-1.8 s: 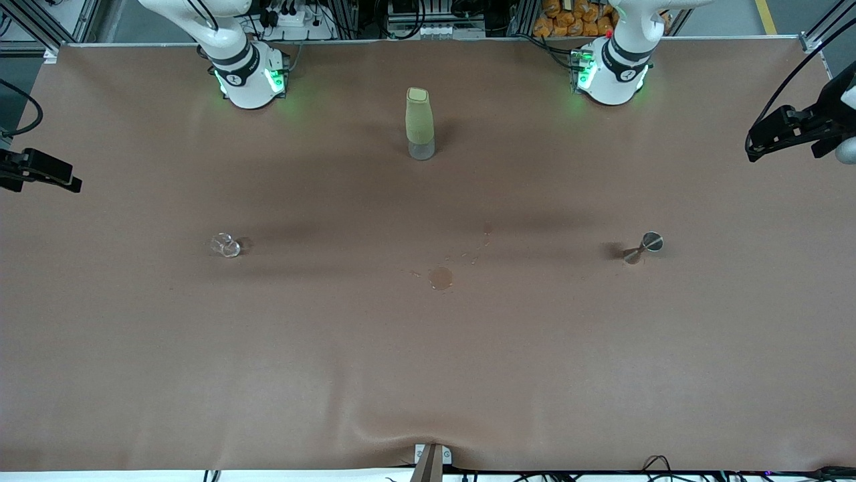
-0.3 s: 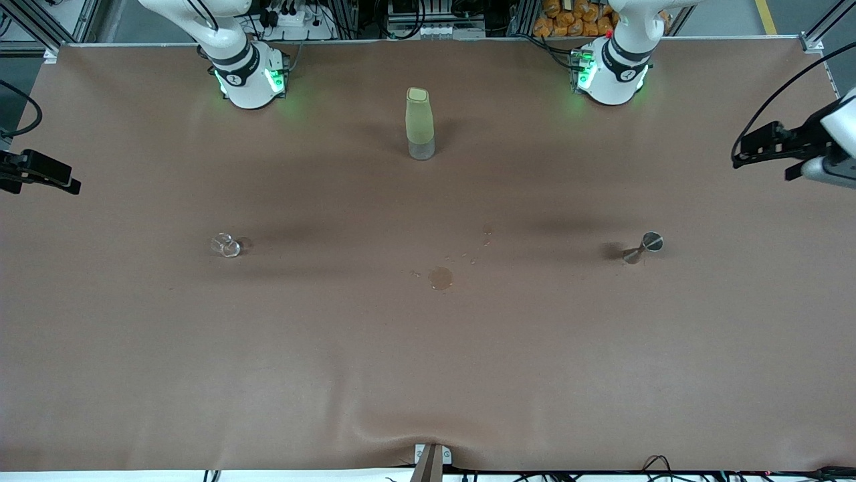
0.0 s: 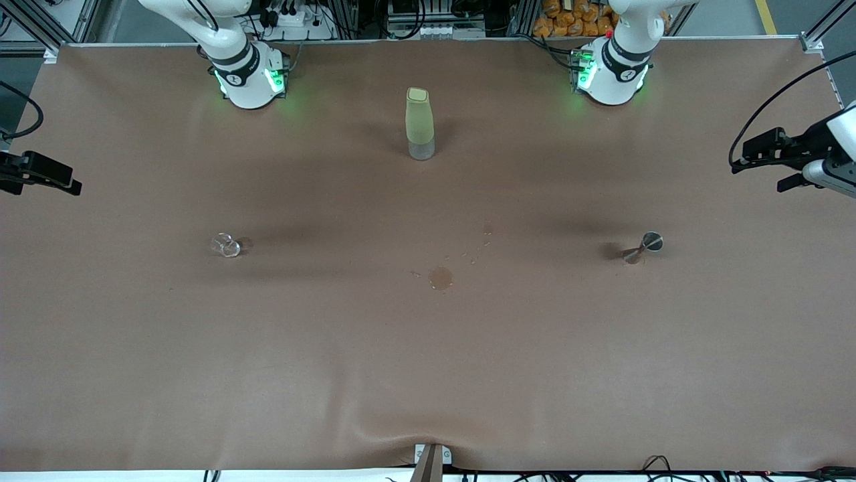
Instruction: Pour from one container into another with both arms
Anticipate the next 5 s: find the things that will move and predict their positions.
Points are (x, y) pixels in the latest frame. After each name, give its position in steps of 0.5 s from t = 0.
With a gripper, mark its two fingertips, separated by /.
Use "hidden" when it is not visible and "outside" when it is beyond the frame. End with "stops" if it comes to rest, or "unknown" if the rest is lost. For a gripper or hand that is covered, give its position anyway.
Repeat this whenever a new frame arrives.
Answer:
robot's left gripper: (734, 171)/(776, 187) (726, 183)/(760, 204) (710, 189)/(732, 216) (694, 200)/(709, 232) (676, 216)/(687, 252) (659, 225)/(669, 259) (647, 232)/(656, 265) (631, 235)/(639, 266) (631, 238)/(637, 264) (630, 243)/(635, 261) (631, 245)/(635, 261)
robot's right gripper: (31, 192)/(85, 192) (32, 192)/(86, 192) (38, 181)/(91, 181) (34, 141)/(87, 139) (29, 146)/(77, 121) (37, 177)/(64, 136) (81, 202)/(95, 163) (129, 221)/(137, 186) (164, 231)/(172, 198) (176, 244)/(189, 213) (195, 255)/(208, 224)

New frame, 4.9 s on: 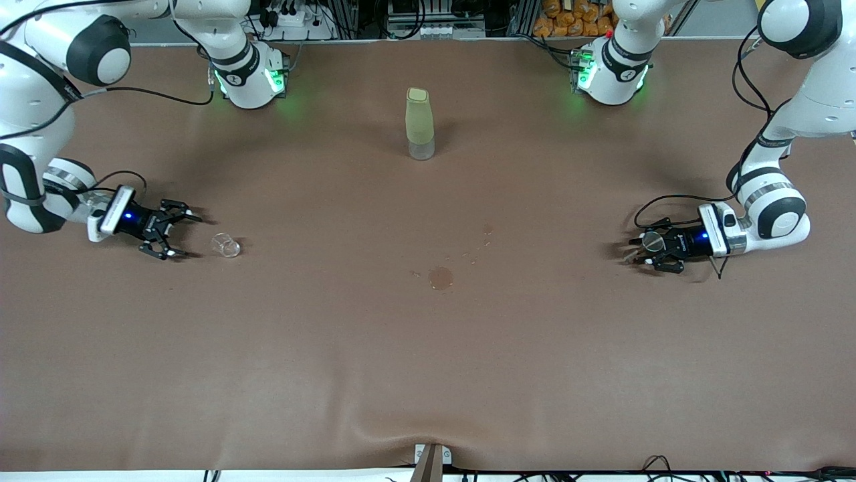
small clear glass: (226, 245) (226, 245) (226, 245) (227, 247) (229, 250) (235, 250) (243, 249) (229, 240) (256, 225) (291, 209) (326, 200)
metal jigger: (643, 248) (643, 248) (643, 249) (638, 251) (603, 258) (527, 265) (472, 274) (447, 282) (436, 282) (429, 282) (423, 281)
robot's left gripper: (631, 244)/(635, 261) (633, 248)/(637, 261) (633, 249)/(635, 257) (635, 251)/(637, 259) (598, 258)/(598, 266) (516, 265)/(516, 274) (464, 274)/(465, 283) (438, 282)/(438, 291) (423, 281)/(424, 290) (418, 280)/(419, 289) (415, 281)/(416, 290)
robot's right gripper: (190, 253)/(203, 222) (209, 263)/(222, 231) (221, 269)/(234, 238) (233, 274)/(246, 243) (244, 267)/(250, 253) (256, 261)/(258, 255) (268, 258)/(269, 251) (256, 249)/(257, 242) (259, 216)/(260, 207) (299, 203)/(299, 195) (366, 203)/(367, 195)

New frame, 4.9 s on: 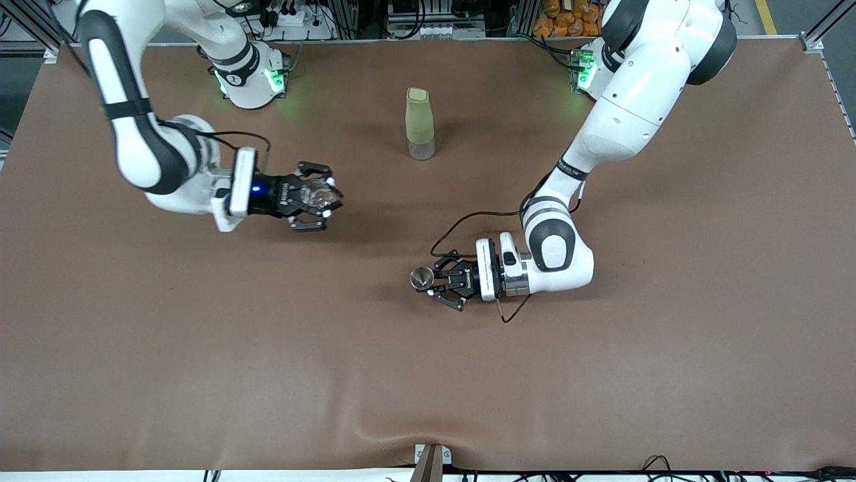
small clear glass: (320, 197) (351, 213) (383, 229) (410, 243) (421, 246) stops
robot's right gripper: (355, 204)/(355, 195) (397, 215)/(398, 206) (423, 241)/(425, 233) (442, 254)/(444, 246) (452, 255)/(453, 247) (456, 252)/(458, 244) stops

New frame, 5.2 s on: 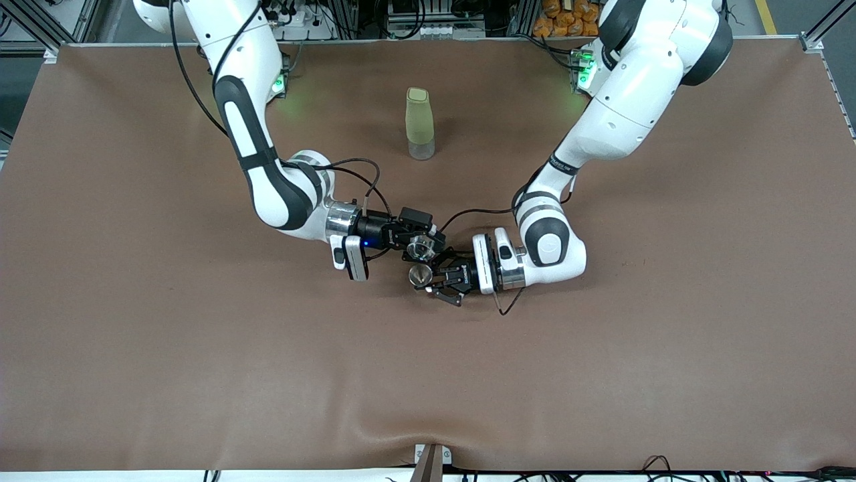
small clear glass: (421, 246) (421, 248) (421, 249) (420, 249) (420, 250) (421, 250) (417, 251) (391, 255) (312, 256) (243, 246) (208, 242)
metal jigger: (421, 277) (421, 277) (421, 277) (421, 277) (421, 277) (421, 276) (421, 277) (430, 283) (472, 297) (535, 297) (594, 288)
robot's left gripper: (413, 279)/(414, 288) (414, 278)/(415, 287) (414, 278)/(415, 287) (414, 279)/(415, 287) (414, 279)/(415, 287) (412, 277)/(413, 286) (412, 277)/(413, 286) (418, 282)/(419, 291) (460, 302)/(462, 311) (525, 299)/(526, 308) (584, 287)/(584, 296)
robot's right gripper: (455, 246)/(456, 241) (456, 245)/(456, 241) (456, 245)/(456, 242) (455, 247)/(454, 244) (453, 249)/(452, 247) (454, 249)/(453, 248) (456, 248)/(455, 245) (431, 258)/(432, 250) (340, 262)/(340, 253) (267, 252)/(268, 244) (236, 249)/(237, 242)

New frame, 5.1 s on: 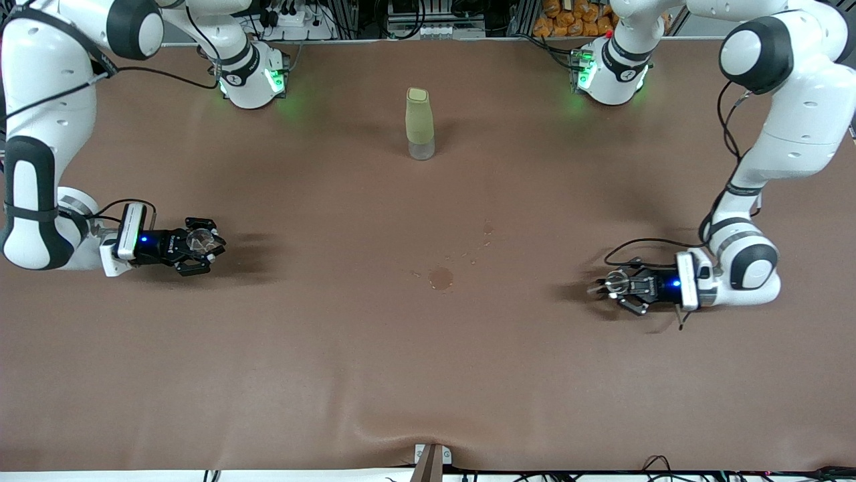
small clear glass: (203, 242) (208, 244) (214, 244) (220, 245) stops
metal jigger: (609, 284) (635, 274) (638, 271) stops
robot's left gripper: (598, 283)/(598, 292) (627, 272)/(627, 280) (632, 270)/(632, 278) (635, 265)/(636, 284) (653, 259)/(657, 295) (700, 266)/(704, 303) (717, 270)/(724, 305) (692, 251)/(716, 281) (676, 212)/(729, 223) (707, 205)/(767, 203) (726, 164)/(787, 159)
robot's right gripper: (233, 249)/(234, 242) (236, 249)/(237, 242) (247, 248)/(247, 242) (248, 251)/(248, 245) (245, 259)/(247, 238) (237, 263)/(239, 230) (198, 246)/(195, 213) (122, 210)/(127, 182) (66, 172)/(89, 153) (50, 152)/(93, 141) (55, 148)/(104, 143)

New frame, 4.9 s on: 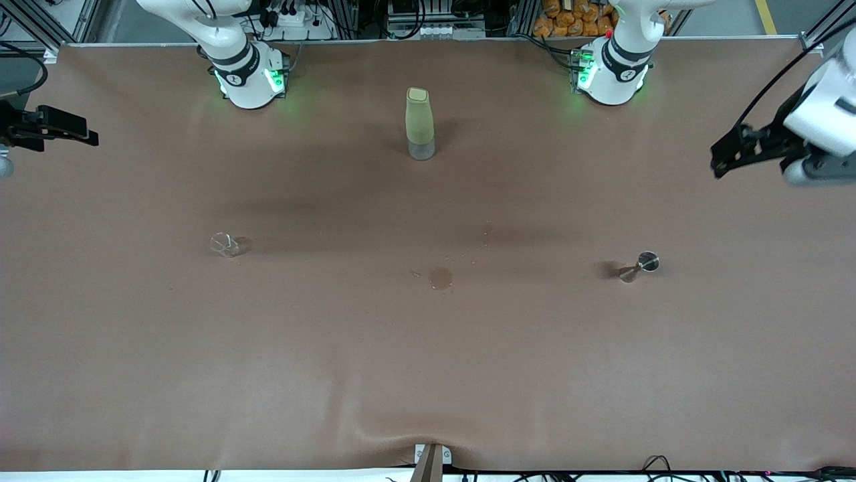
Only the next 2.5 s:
robot's left gripper: (718, 174)/(779, 170) (744, 158)/(805, 150) (735, 158)/(793, 152) (727, 174)/(783, 170) (724, 170)/(779, 167) unknown
robot's right gripper: (54, 148)/(103, 143) (52, 157)/(102, 152) (49, 164)/(101, 159) stops

